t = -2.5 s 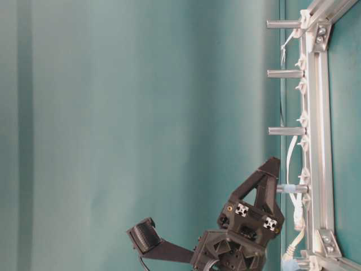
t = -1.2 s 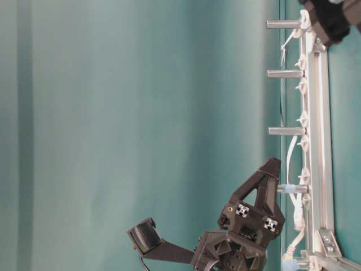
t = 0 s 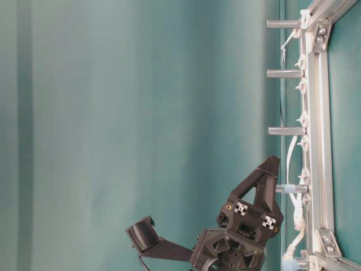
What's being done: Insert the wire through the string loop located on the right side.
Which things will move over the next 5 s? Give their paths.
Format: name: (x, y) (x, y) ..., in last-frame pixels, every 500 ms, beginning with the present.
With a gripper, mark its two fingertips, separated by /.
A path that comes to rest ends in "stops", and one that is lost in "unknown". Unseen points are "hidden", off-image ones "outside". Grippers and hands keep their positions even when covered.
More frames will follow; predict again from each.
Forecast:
robot's left gripper: (257, 170)/(268, 157) (256, 169)/(266, 156) (256, 169)/(266, 156) (255, 168)/(265, 156) (253, 166)/(263, 154) (253, 166)/(263, 153) (253, 166)/(263, 153) (254, 166)/(264, 154) (253, 166)/(263, 153) (252, 162)/(262, 150) (252, 157)/(263, 146)

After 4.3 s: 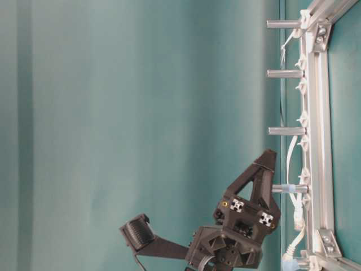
robot's left gripper: (254, 164)/(264, 152) (252, 160)/(263, 148) (253, 156)/(264, 145) (255, 154)/(267, 144) (261, 154)/(274, 145) (280, 147)/(299, 143) (326, 151)/outside (336, 81)/outside (350, 13)/outside outside outside

